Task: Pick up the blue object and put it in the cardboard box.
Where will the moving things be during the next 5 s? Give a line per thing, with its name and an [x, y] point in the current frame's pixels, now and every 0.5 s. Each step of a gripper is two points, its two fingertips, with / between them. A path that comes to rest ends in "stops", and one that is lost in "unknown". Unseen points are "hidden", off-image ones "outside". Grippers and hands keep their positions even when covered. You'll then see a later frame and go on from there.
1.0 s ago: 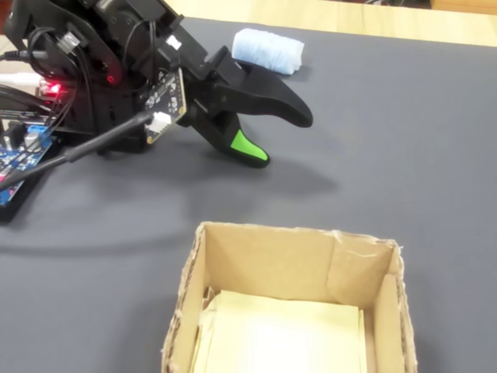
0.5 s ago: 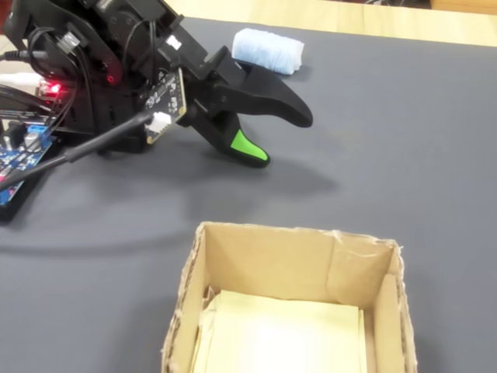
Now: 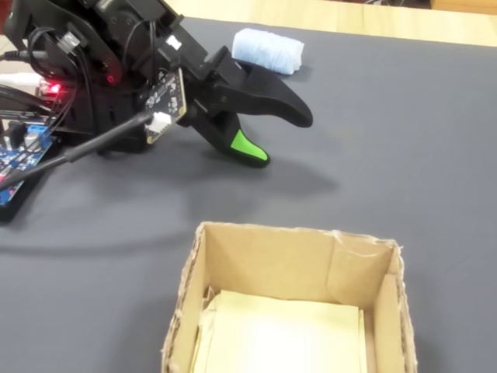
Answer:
light blue yarn spool: [268, 51] [268, 51] [268, 51] [268, 51] [268, 51] [268, 51] [268, 51] [267, 51] [265, 50] [262, 50] [284, 38]
black robot gripper: [309, 123]/[267, 162] [309, 123]/[267, 162] [311, 121]/[268, 160] [312, 120]/[268, 158] [307, 113]/[254, 148] [294, 88]/[271, 92] [280, 62]/[287, 36] [272, 52]/[295, 10] [269, 63]/[289, 27] [267, 74]/[284, 43] [286, 64]/[305, 35]

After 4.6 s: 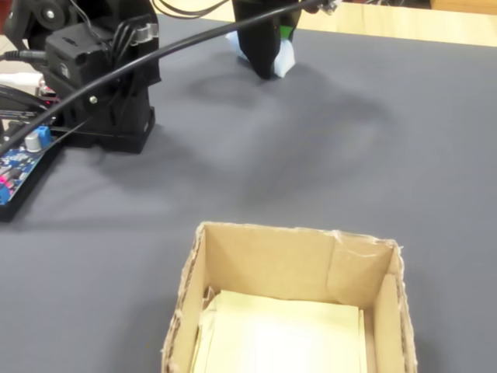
light blue yarn spool: [262, 50] [290, 35] [319, 21] [349, 33] [381, 62] [360, 179] [324, 311] [317, 361] stops
black robot gripper: [266, 76]/[283, 47] [291, 61]/[310, 32] [316, 46]/[338, 17] [356, 53]/[353, 44] [407, 75]/[359, 98] [362, 217]/[326, 208] [324, 290]/[297, 275] [399, 205]/[351, 227] [419, 103]/[367, 149] [360, 76]/[319, 124] [317, 105]/[277, 147]

